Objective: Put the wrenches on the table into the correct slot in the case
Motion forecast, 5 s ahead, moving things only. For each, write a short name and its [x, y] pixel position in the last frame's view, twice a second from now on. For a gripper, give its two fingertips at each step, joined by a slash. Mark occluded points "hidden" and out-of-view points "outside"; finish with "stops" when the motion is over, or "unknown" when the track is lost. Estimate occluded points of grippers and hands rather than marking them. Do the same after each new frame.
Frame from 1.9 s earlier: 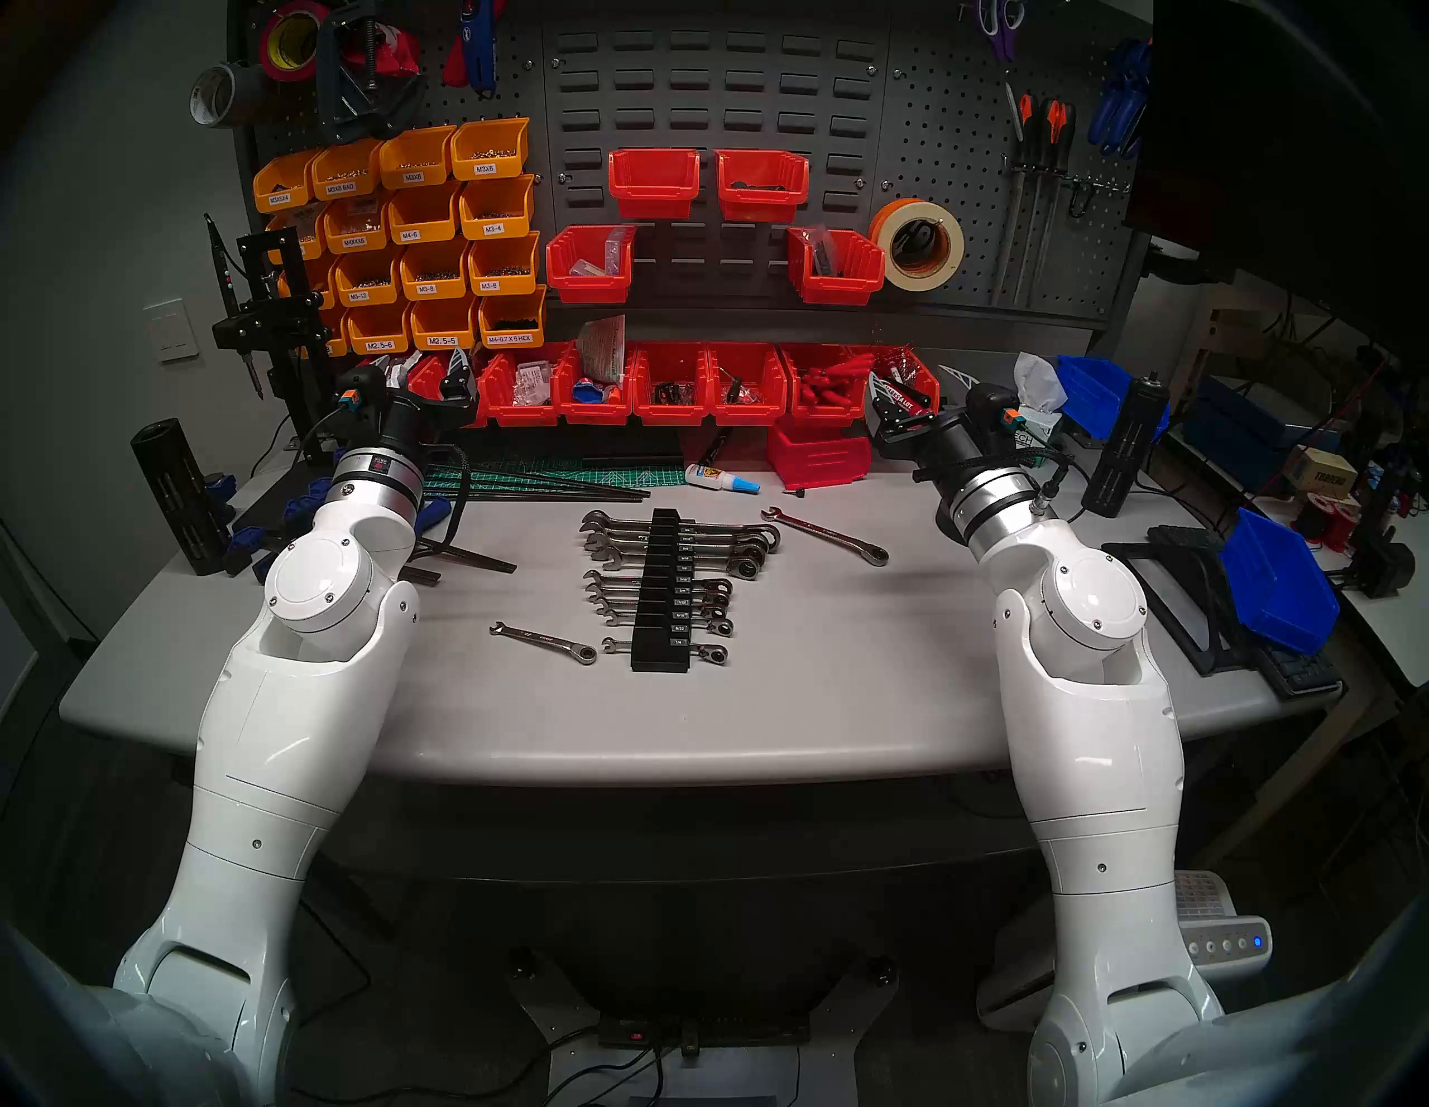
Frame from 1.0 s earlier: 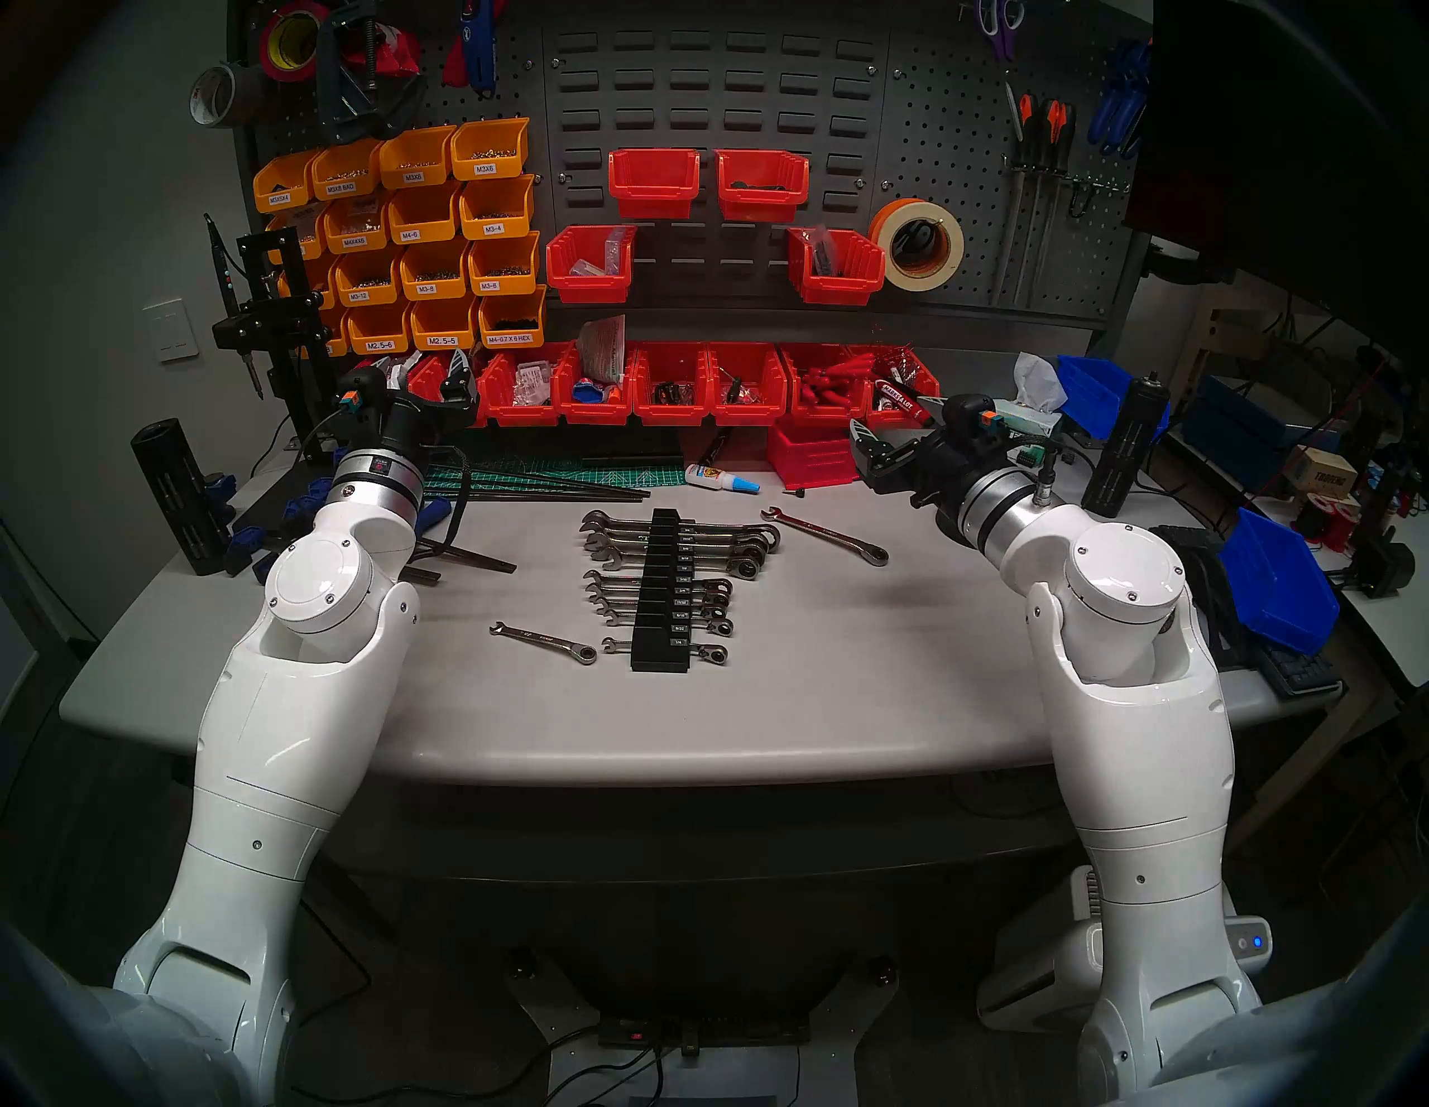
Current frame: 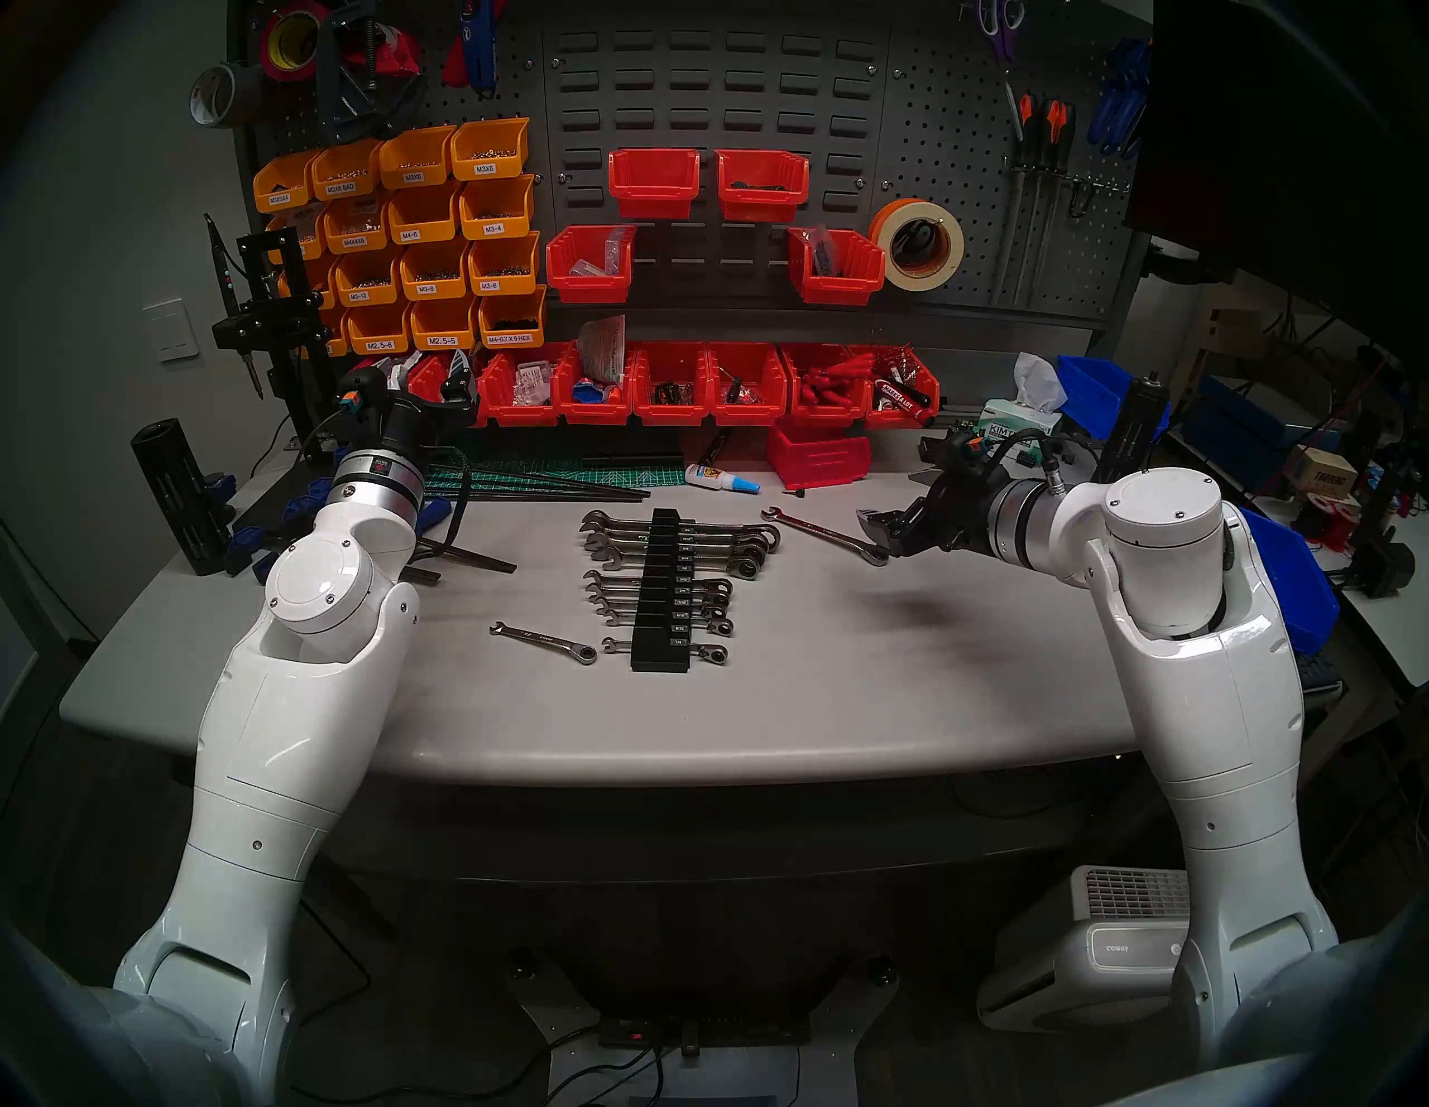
robot's right gripper: [938, 485]/[886, 521] [925, 509]/[882, 547] [910, 509]/[872, 548] [904, 515]/[869, 552] [890, 519]/[859, 553] [890, 516]/[866, 543] [886, 521]/[872, 537] [878, 525]/[872, 532] [878, 517]/[877, 518] [913, 503]/[875, 530] [900, 516]/[866, 541]

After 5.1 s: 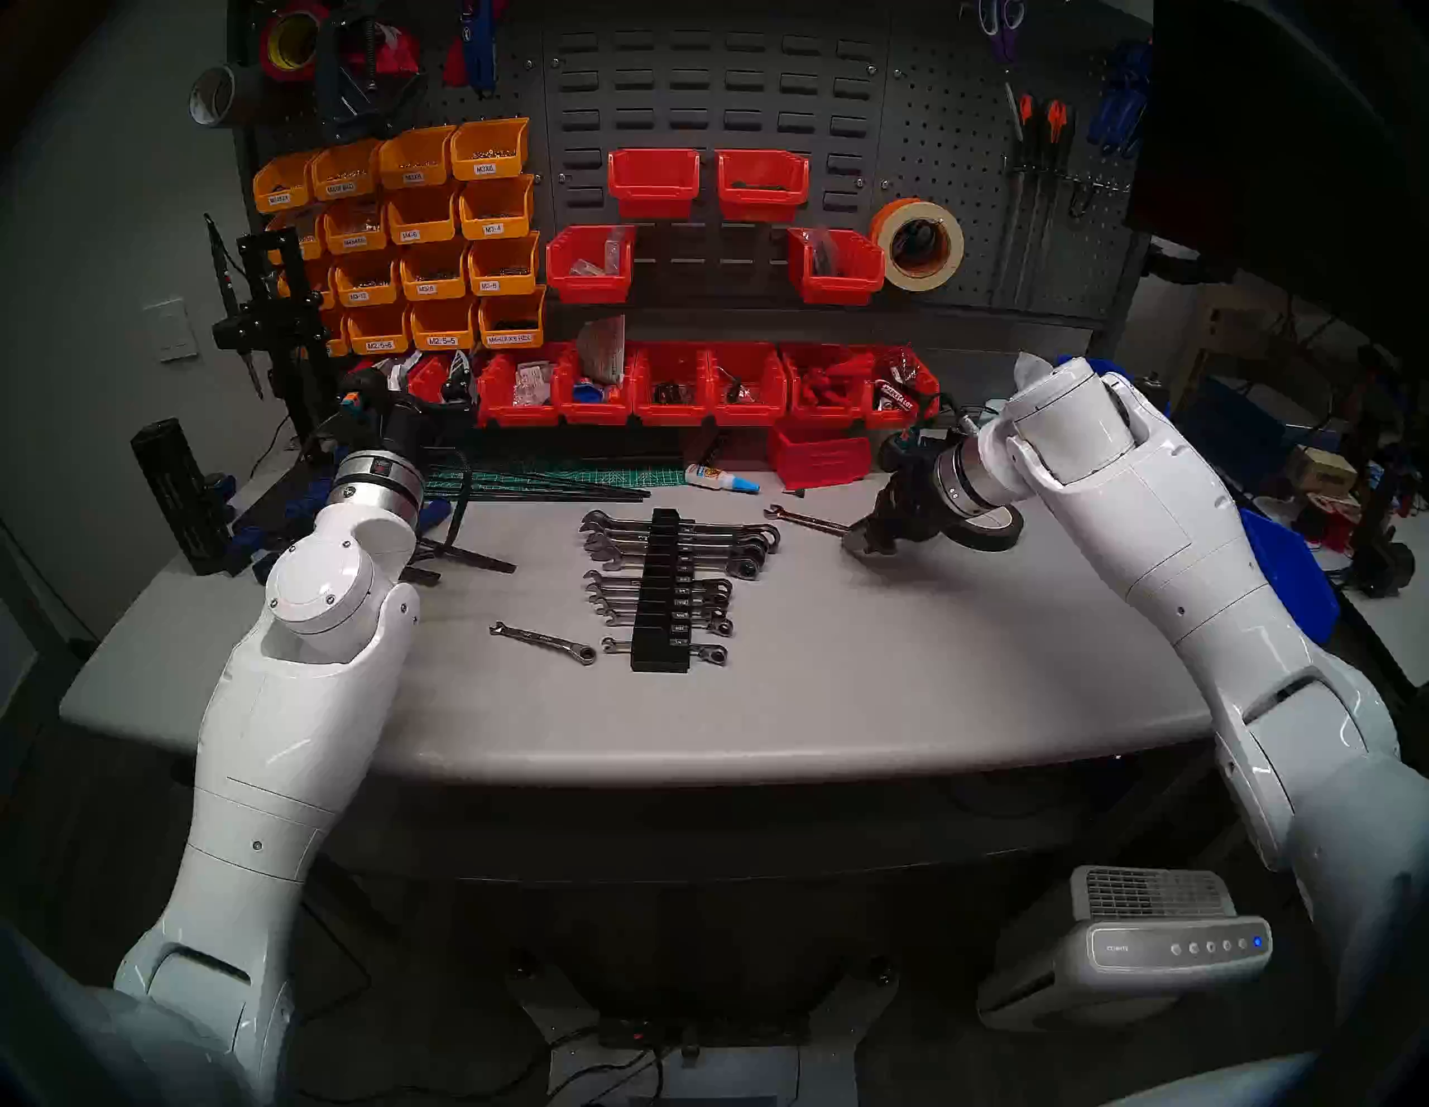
large silver ratcheting wrench: [831, 529] [835, 529] [833, 533] [831, 537] [826, 511] [815, 494] [782, 491] [759, 498] [755, 503] [750, 505] [737, 502]
robot's left gripper: [380, 381]/[452, 373] [380, 381]/[452, 373] [381, 381]/[452, 373] [381, 381]/[452, 373] [381, 381]/[452, 373] [381, 381]/[452, 373] [381, 381]/[452, 373] [381, 381]/[452, 373] [381, 381]/[452, 373] [385, 370]/[461, 374] [433, 393]/[515, 427]
robot's right gripper: [895, 517]/[864, 540] [883, 524]/[862, 539] [876, 533]/[869, 539] [874, 539]/[873, 540] [877, 516]/[877, 517] [868, 498]/[867, 499] [841, 495]/[840, 496] [818, 504]/[817, 505] [816, 513]/[815, 514] [809, 514]/[809, 515] [797, 513]/[796, 513]

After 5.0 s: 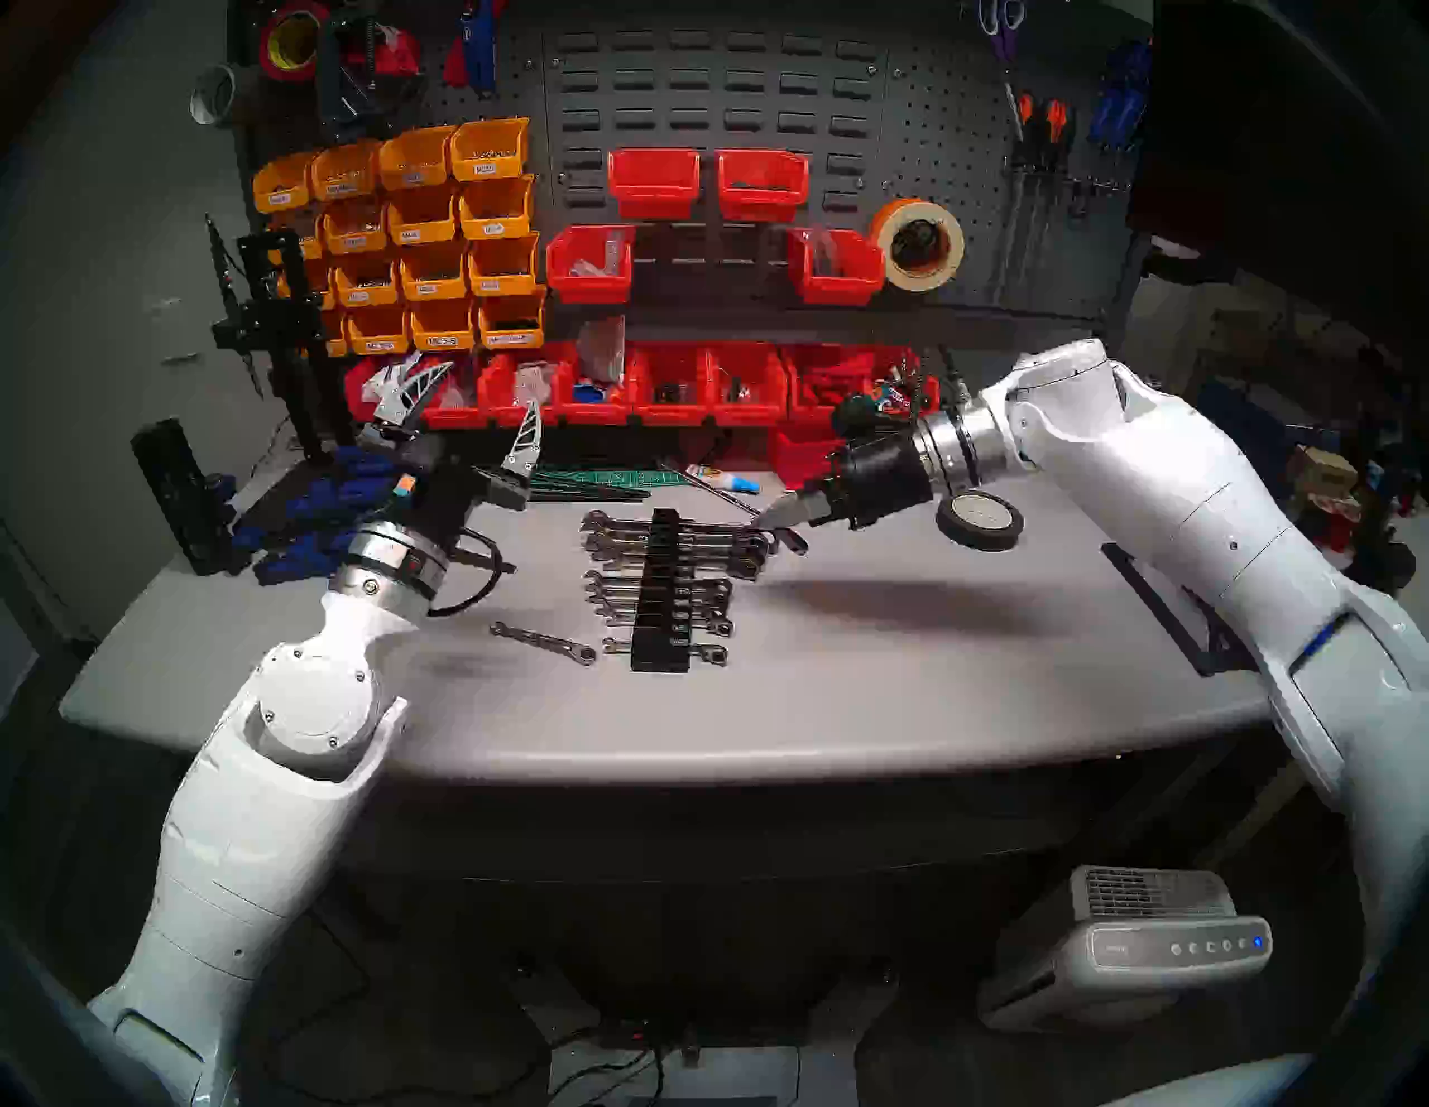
large silver ratcheting wrench: [737, 502] [723, 504] [710, 502] [719, 495] [721, 493] [721, 493] [706, 495] [693, 498] [678, 493] [662, 487] [653, 487]
robot's left gripper: [433, 393]/[515, 427] [470, 437]/[552, 484] [501, 411]/[580, 464] [467, 380]/[547, 431] [480, 377]/[543, 442] [492, 412]/[542, 485] [522, 402]/[567, 480] [552, 414]/[587, 490] [547, 414]/[577, 488] [558, 420]/[585, 494] [571, 440]/[585, 482]
robot's right gripper: [797, 513]/[796, 513] [784, 513]/[784, 514] [770, 510]/[770, 511] [777, 500]/[777, 501] [782, 498]/[781, 499] [780, 499]/[780, 500] [762, 499]/[761, 500] [749, 501]/[749, 502] [735, 493]/[734, 494] [720, 486]/[720, 487] [713, 489]/[713, 489]

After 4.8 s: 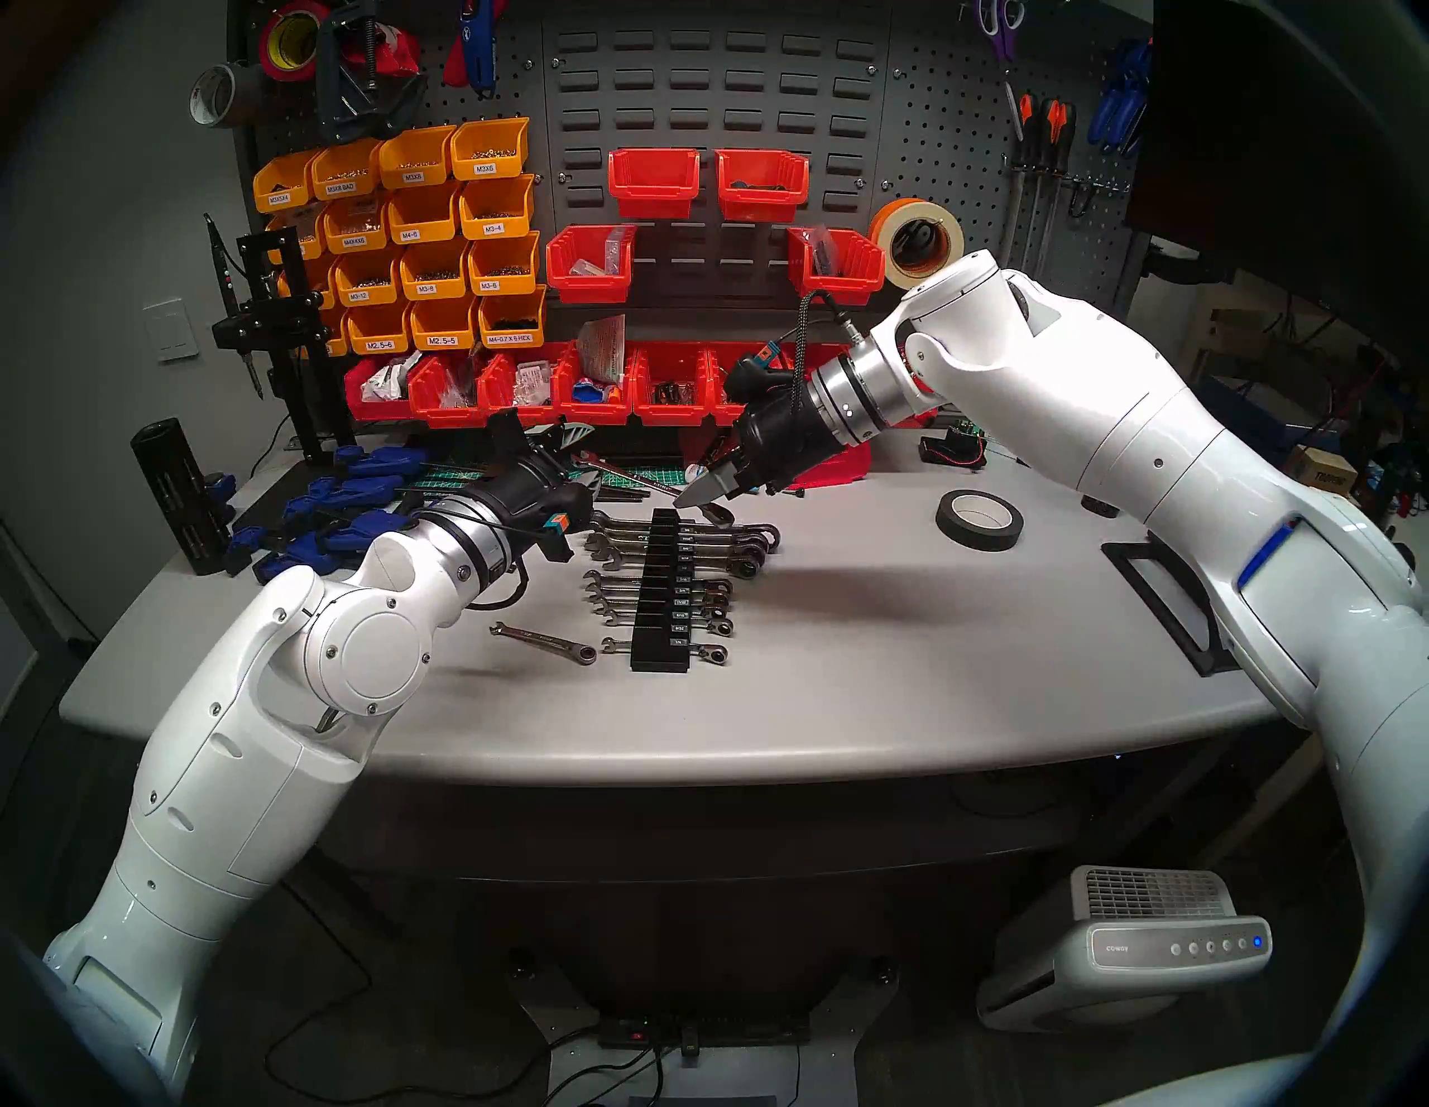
robot's left gripper: [563, 422]/[589, 496] [574, 441]/[591, 492] [580, 465]/[587, 488] [583, 476]/[585, 481] [584, 481]/[586, 487] [583, 491]/[584, 494] [587, 484]/[588, 487] [585, 489]/[585, 492] stops
robot's right gripper: [715, 486]/[714, 487] [707, 492]/[706, 492] [697, 488]/[696, 489] [694, 488]/[694, 489] [696, 494]/[695, 495] [694, 500]/[694, 501] [697, 505]/[696, 507] [699, 500]/[698, 508] [705, 495]/[705, 506] [719, 505]/[720, 515] [722, 493]/[726, 513]

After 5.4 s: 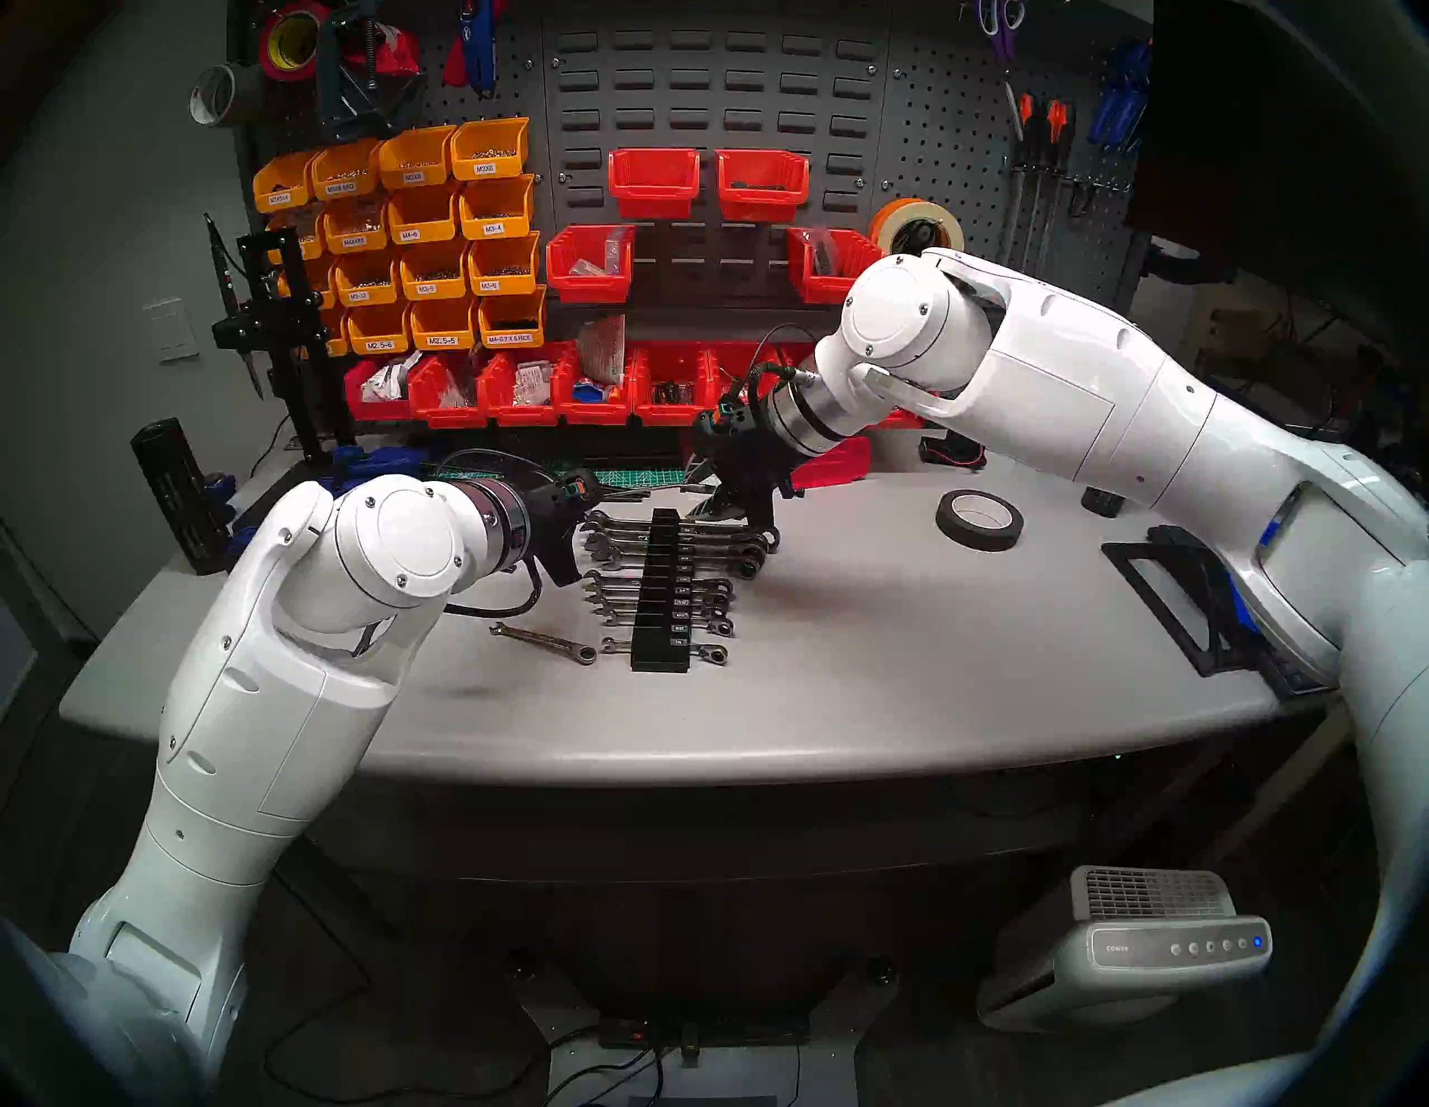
large silver ratcheting wrench: [654, 493] [654, 493] [654, 491] [656, 490] [659, 493] [663, 496] [663, 502] [657, 512] [651, 522] [656, 529] [666, 528]
robot's left gripper: [575, 499]/[576, 502] [581, 501]/[582, 504] [587, 505]/[588, 507] [586, 485]/[589, 492] [567, 433]/[598, 495] [560, 393]/[602, 461] [550, 403]/[590, 470] [546, 434]/[582, 502] [550, 463]/[580, 532] [565, 464]/[592, 535] [556, 469]/[582, 541]
robot's right gripper: [709, 478]/[714, 500] [712, 464]/[721, 498] [722, 479]/[722, 481] [726, 479]/[726, 481] [727, 499]/[727, 501] [738, 509]/[738, 511] [730, 501]/[730, 503] [717, 490]/[717, 491] [710, 507]/[710, 508] [729, 517]/[729, 518] [748, 518]/[748, 519]

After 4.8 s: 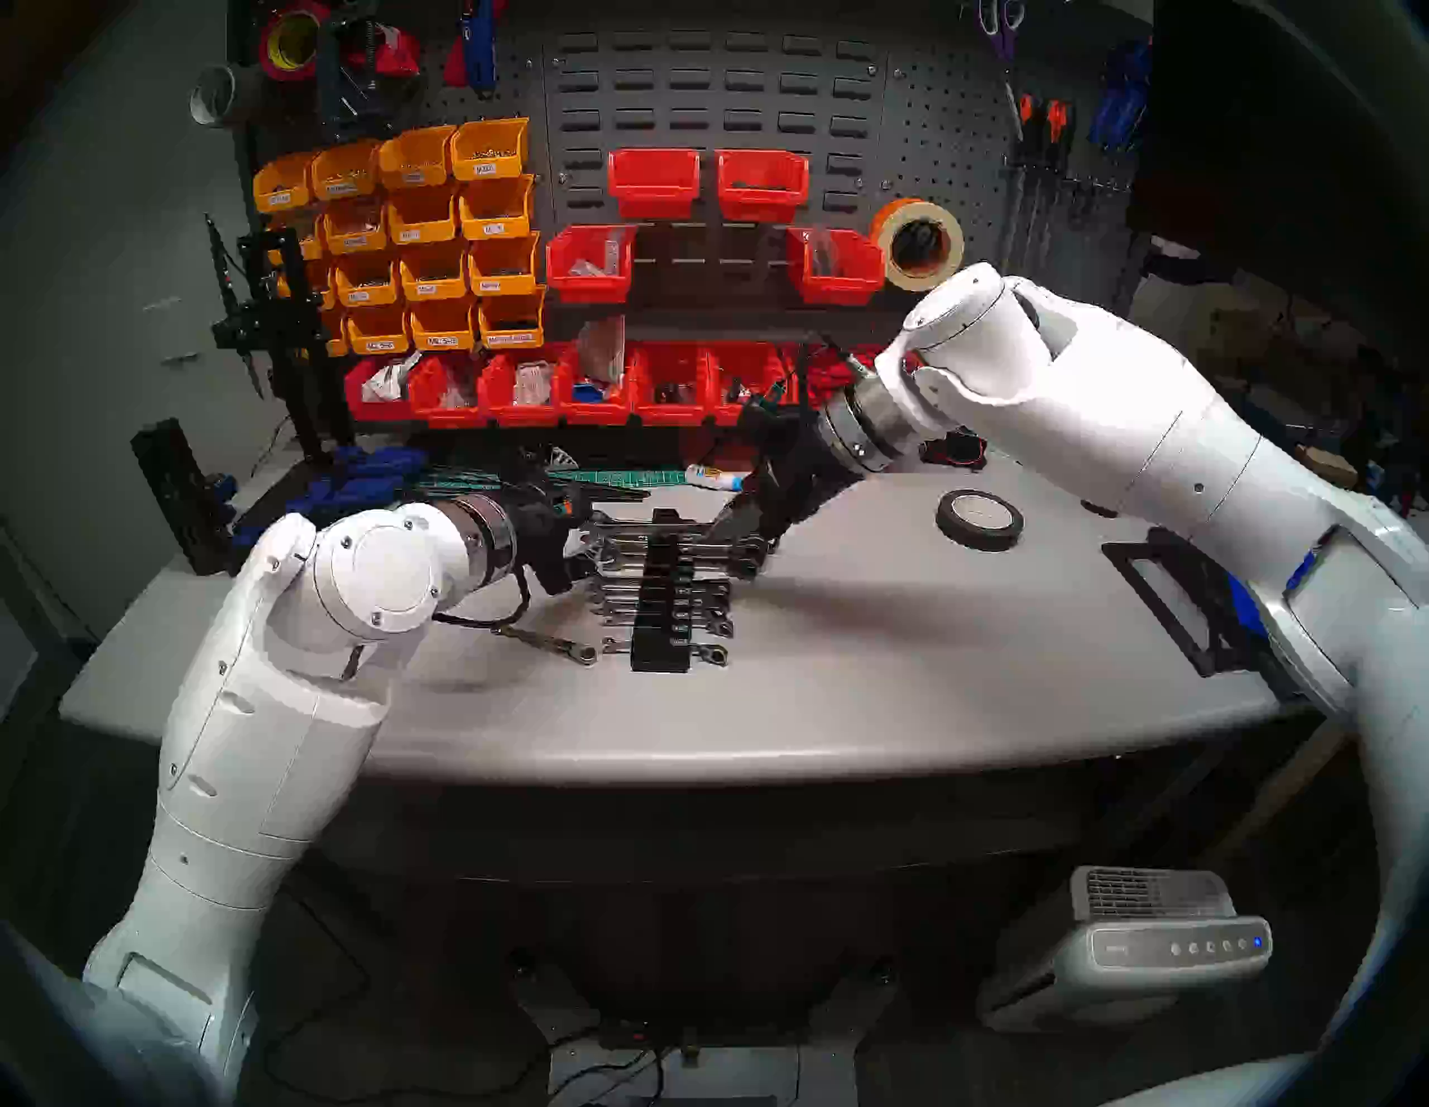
large silver ratcheting wrench: [663, 529] [670, 527] [672, 529] [665, 553] stops
robot's left gripper: [558, 470]/[584, 542] [560, 465]/[588, 536] [555, 468]/[584, 539] [546, 479]/[573, 551] [565, 493]/[590, 567] [568, 499]/[593, 571] [570, 500]/[594, 571] [572, 495]/[596, 567] stops
robot's right gripper: [743, 517]/[743, 518] [756, 521]/[756, 522] [762, 521]/[761, 522] [752, 531]/[752, 532] [747, 543]/[747, 544] [754, 545]/[754, 546] [755, 547]/[755, 548] [752, 546]/[751, 546] [752, 547]/[751, 548] [751, 547]/[751, 548] [741, 531]/[741, 532]

